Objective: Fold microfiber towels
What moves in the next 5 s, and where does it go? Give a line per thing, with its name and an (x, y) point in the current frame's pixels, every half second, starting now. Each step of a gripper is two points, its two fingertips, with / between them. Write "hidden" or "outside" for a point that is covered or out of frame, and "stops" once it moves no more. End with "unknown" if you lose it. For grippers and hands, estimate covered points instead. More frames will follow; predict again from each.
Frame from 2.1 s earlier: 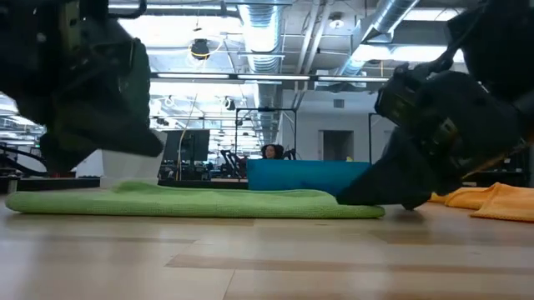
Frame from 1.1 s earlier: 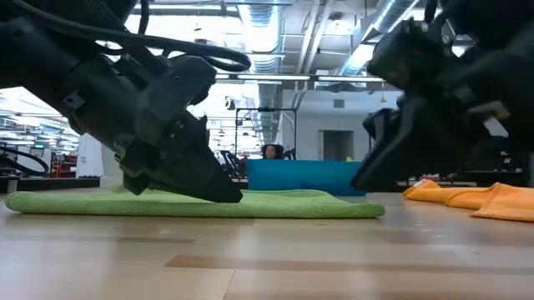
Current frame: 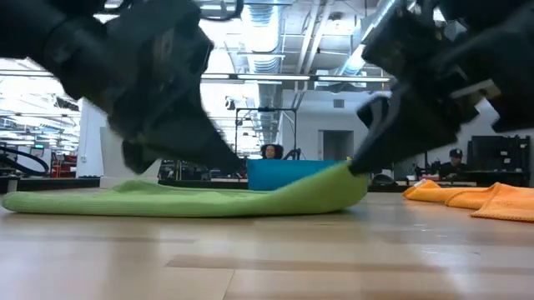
green microfiber towel: (196, 197) (197, 192) (200, 188) (210, 191) (215, 193) (215, 191) (212, 193) (209, 194) (206, 195) (200, 198) (200, 198)
robot's left gripper: (240, 166)/(240, 166) (240, 180)/(240, 180) (240, 178)/(240, 178) (250, 182)/(250, 182) (316, 209)/(316, 209) (305, 131)/(305, 131) (239, 161)/(239, 161) (228, 209)/(228, 209) stops
robot's right gripper: (353, 173)/(351, 173) (306, 133)/(305, 134) (296, 121)/(295, 122) (295, 121)/(294, 121) (307, 129)/(305, 130) (312, 122)/(310, 123) (308, 116)/(306, 117) (295, 148)/(293, 149) (266, 150)/(264, 150) (251, 187)/(250, 187) (258, 197)/(255, 196)

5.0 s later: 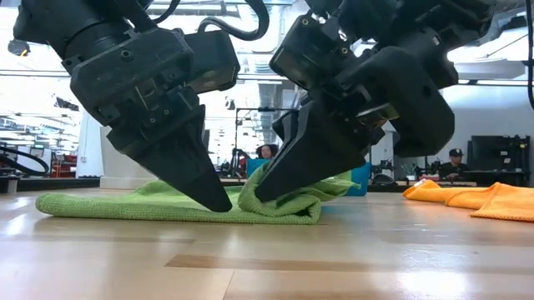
green microfiber towel: (200, 198) (198, 198) (197, 197) (197, 197) (197, 197) (192, 195) (185, 198) (181, 202) (180, 203) stops
robot's left gripper: (226, 210)/(226, 210) (223, 212)/(223, 212) (217, 208)/(217, 208) (242, 118)/(242, 118) (238, 126)/(238, 126) (226, 138)/(226, 138) (221, 139)/(221, 139) (210, 147)/(210, 147) (185, 149)/(185, 149) (188, 147)/(188, 147) (196, 141)/(196, 141)
robot's right gripper: (258, 197)/(255, 196) (238, 174)/(232, 172) (258, 176)/(243, 173) (305, 131)/(290, 133) (401, 190)/(377, 183) (331, 182)/(317, 174) (280, 151)/(274, 147) (282, 115)/(279, 116) (244, 159)/(242, 161) (233, 155)/(233, 157) (221, 217)/(222, 216)

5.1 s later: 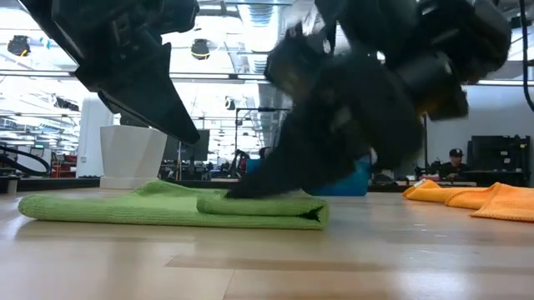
green microfiber towel: (180, 208) (178, 208) (176, 208) (174, 208) (167, 208) (160, 208) (159, 208) (132, 210) stops
robot's left gripper: (196, 141)/(196, 141) (197, 134)/(197, 134) (185, 70)/(185, 70) (116, 55)/(116, 55) (16, 172)/(18, 169) (28, 177)/(31, 174) (6, 227)/(9, 225) outside outside outside outside
robot's right gripper: (221, 201)/(221, 201) (243, 160)/(244, 160) (232, 135)/(233, 135) (261, 154)/(261, 155) (246, 157)/(246, 158) (176, 219)/(178, 219) (167, 107)/(168, 109) (166, 103)/(167, 105) (166, 110)/(168, 113) (183, 103)/(185, 104) (184, 105)/(186, 106)

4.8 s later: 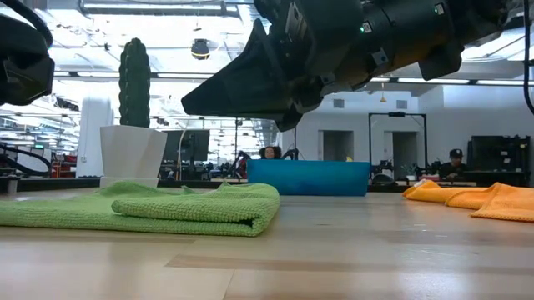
green microfiber towel: (132, 210) (131, 209) (129, 206) (122, 197) (145, 187) (179, 188) (214, 186) (231, 181) (238, 178) (253, 186) (264, 192)
robot's left gripper: outside outside outside outside (86, 125)/(86, 125) (153, 103)/(154, 103) (230, 107)/(230, 107) (245, 107)/(245, 106) (260, 97)/(260, 97) (304, 117)/(304, 117) (304, 127)/(304, 127)
robot's right gripper: (185, 106)/(186, 108) (173, 123)/(175, 124) (154, 180)/(156, 181) (151, 222)/(153, 222) (135, 219)/(138, 220) (202, 179)/(203, 180) (216, 196)/(217, 196) (257, 175)/(257, 176) (287, 219)/(287, 218) (277, 221)/(278, 220) (307, 202)/(307, 201)

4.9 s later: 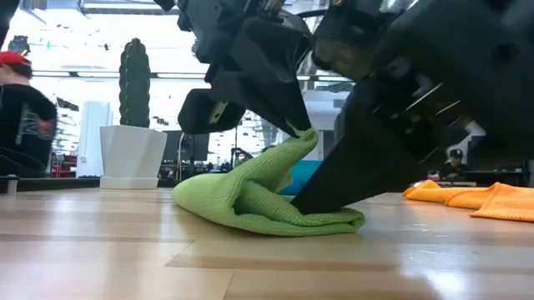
green microfiber towel: (264, 193) (267, 191) (271, 199) (272, 202) (276, 205) (280, 207) (254, 206) (219, 205) (238, 209) (257, 211) (258, 211)
robot's left gripper: (302, 131)/(302, 131) (315, 121)/(315, 121) (315, 127)/(335, 101) (245, 64)/(258, 40) (265, 171)/(276, 166) (243, 243)/(253, 244) (222, 176)/(229, 173) (215, 134)/(221, 131) (171, 202)/(177, 202) (201, 132)/(206, 126) (199, 140)/(202, 135)
robot's right gripper: (290, 215)/(290, 214) (351, 181)/(349, 180) (358, 187)/(356, 185) (319, 120)/(320, 120) (262, 151)/(263, 153) (260, 208)/(262, 207) (259, 118)/(260, 121) (226, 128)/(226, 135) (235, 171)/(236, 176) (321, 40)/(305, 53) (251, 184)/(223, 164)

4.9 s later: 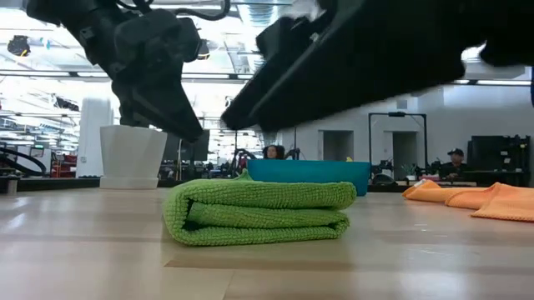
green microfiber towel: (257, 211) (259, 209) (255, 178) (240, 136) (254, 138) (282, 148) (311, 159) (322, 163) (329, 167) (334, 169) (334, 169)
robot's left gripper: (198, 140)/(201, 136) (196, 142)/(198, 139) (192, 101)/(194, 93) (172, 13)/(173, 1) (164, 34)/(167, 24) (164, 40)/(167, 32) (164, 40)/(167, 33) (164, 40)/(168, 33) (171, 49)/(175, 42) (252, 80)/(254, 79) (293, 140)/(293, 140)
robot's right gripper: (259, 124)/(226, 124) (269, 268)/(260, 232) (276, 220)/(274, 219) (240, 82)/(241, 83) (251, 97)/(252, 98) (292, 132)/(293, 133) (316, 146)/(317, 147) (331, 151)/(334, 151) (333, 119)/(344, 121) (365, 138)/(373, 138) (358, 156)/(365, 158)

